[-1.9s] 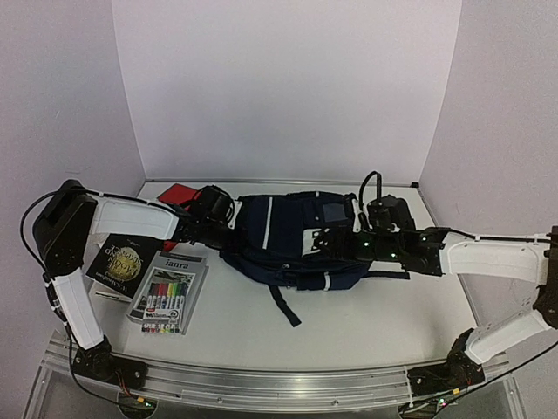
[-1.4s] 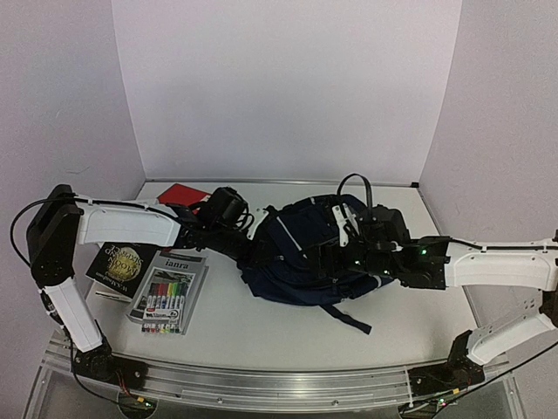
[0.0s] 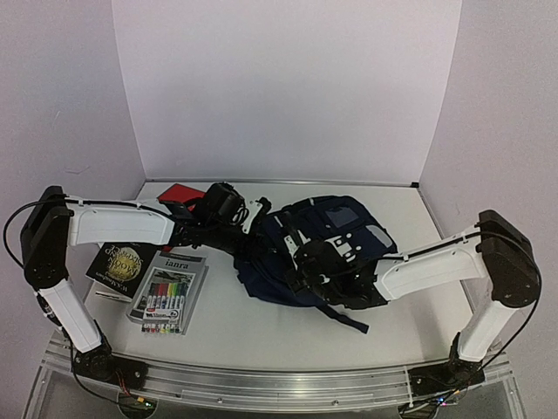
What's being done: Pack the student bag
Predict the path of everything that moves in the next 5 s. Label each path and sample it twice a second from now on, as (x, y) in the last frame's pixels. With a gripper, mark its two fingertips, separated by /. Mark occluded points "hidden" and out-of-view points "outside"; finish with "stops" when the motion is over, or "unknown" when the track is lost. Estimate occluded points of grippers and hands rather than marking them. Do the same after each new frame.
navy blue backpack: (316, 251) (309, 259) (309, 261) (309, 264) (309, 268) (312, 272) (324, 271) (340, 265) stops
pack of colored markers: (167, 302) (167, 302) (167, 302) (167, 302) (167, 302) (167, 302) (167, 302) (167, 302) (169, 302) (177, 297) (182, 286)
left gripper: (271, 251)/(272, 249) (251, 239)/(252, 236) (251, 241)/(252, 238) (253, 240)/(254, 237) (255, 239)/(256, 236) (260, 238)/(260, 236) (241, 233)/(245, 227) (199, 243)/(206, 237) (167, 278)/(185, 266) (157, 293)/(178, 281) (163, 284)/(181, 273)
right gripper: (291, 285)/(287, 276) (311, 287)/(308, 281) (307, 276)/(305, 269) (303, 276)/(301, 269) (299, 276)/(297, 269) (298, 277)/(296, 270) (316, 266)/(315, 260) (328, 255)/(327, 248) (326, 255)/(325, 249) stops

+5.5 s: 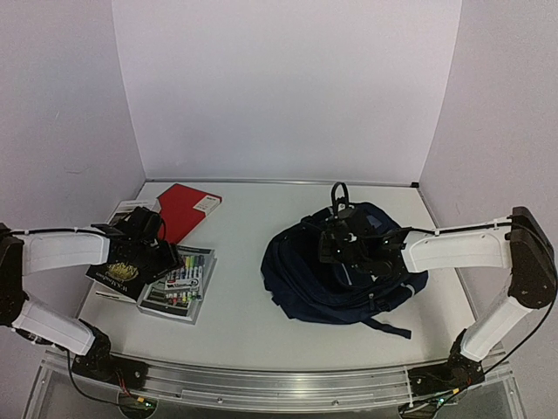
left gripper: (166, 277)/(183, 264) (163, 282)/(179, 270) (160, 288)/(174, 276) (163, 286)/(183, 276) (170, 278)/(203, 278) (174, 273)/(211, 278) (173, 271)/(203, 278) (169, 274)/(203, 279) (164, 277)/(203, 281) (155, 278)/(194, 275) (159, 274)/(194, 271)

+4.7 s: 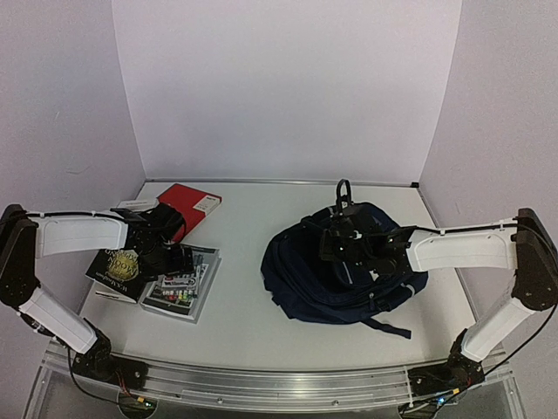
pack of colored markers: (180, 273) (188, 271) (195, 269) (196, 269) (192, 268) (188, 267) (188, 268) (189, 268) (192, 268) (194, 268) (206, 266)
left gripper: (152, 278)/(190, 272) (164, 272)/(197, 270) (176, 267)/(204, 267) (187, 263)/(211, 269) (186, 267)/(209, 278) (186, 269)/(209, 281) (189, 269)/(216, 280) (190, 270)/(218, 278) (187, 269)/(214, 272) (185, 269)/(210, 265) (194, 269)/(218, 267)

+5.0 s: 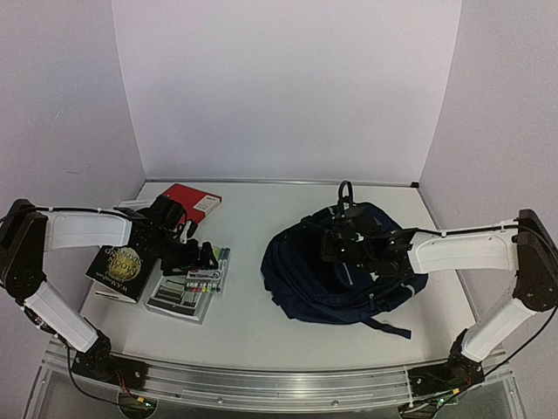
pack of colored markers: (206, 266) (206, 266) (205, 266) (198, 265) (191, 264) (188, 262) (186, 259) (187, 257) (181, 256) (179, 256) (195, 234)
left gripper: (194, 269)/(218, 267) (193, 261)/(220, 267) (195, 263)/(223, 281) (200, 267)/(217, 281) (199, 266)/(210, 277) (193, 257)/(202, 263) (186, 247)/(193, 249) (184, 247)/(190, 245) (178, 254)/(184, 252) (175, 259)/(181, 256) (196, 239)/(201, 236)

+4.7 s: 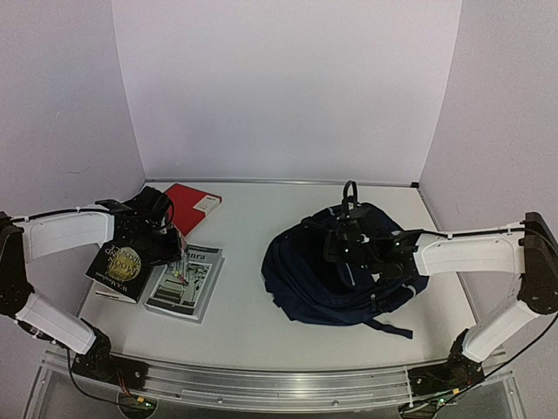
navy blue backpack: (344, 264) (340, 267) (337, 267) (336, 268) (335, 269) (335, 270) (335, 270) (336, 269) (337, 269) (330, 268) (323, 273)
pack of colored markers: (180, 257) (206, 218) (273, 234) (303, 237) (312, 247) (315, 252) (316, 253) hidden hidden hidden hidden
left gripper: (175, 259)/(181, 258) (210, 225)/(214, 222) (274, 239)/(278, 235) (304, 241)/(308, 238) (307, 243)/(310, 239) (303, 251)/(310, 240) (299, 248)/(309, 234) (295, 228)/(307, 220) (290, 209)/(306, 205) (285, 245)/(294, 239) (276, 270)/(282, 262)
right gripper: (328, 255)/(327, 249) (326, 240)/(325, 234) (324, 231)/(323, 225) (322, 230)/(321, 224) (321, 230)/(320, 224) (320, 231)/(319, 225) (328, 234)/(327, 226) (346, 238)/(348, 226) (365, 242)/(368, 226) (380, 252)/(382, 243) (350, 230)/(351, 224)

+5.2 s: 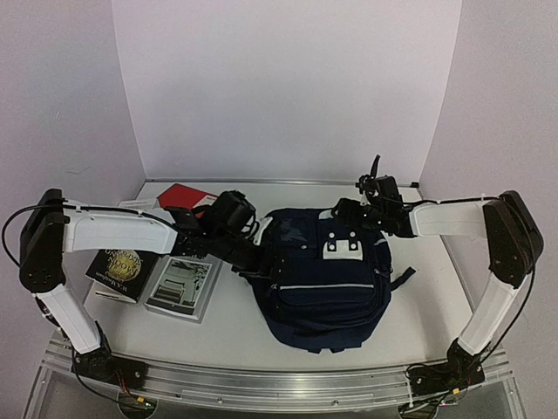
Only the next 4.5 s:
left gripper: (273, 278)/(280, 268) (267, 289)/(274, 280) (271, 294)/(277, 287) (271, 298)/(276, 292) (267, 297)/(272, 291) (269, 297)/(273, 291) (271, 295)/(274, 290) (272, 294)/(276, 289) (277, 296)/(280, 291) (288, 305)/(291, 301)
right gripper: (332, 215)/(333, 209) (341, 245)/(344, 234) (361, 271)/(362, 262) (367, 276)/(367, 271) (369, 277)/(369, 272) (368, 275)/(368, 270) (368, 273)/(368, 268) (369, 272)/(369, 267) (370, 269)/(370, 264) (374, 265)/(374, 260)

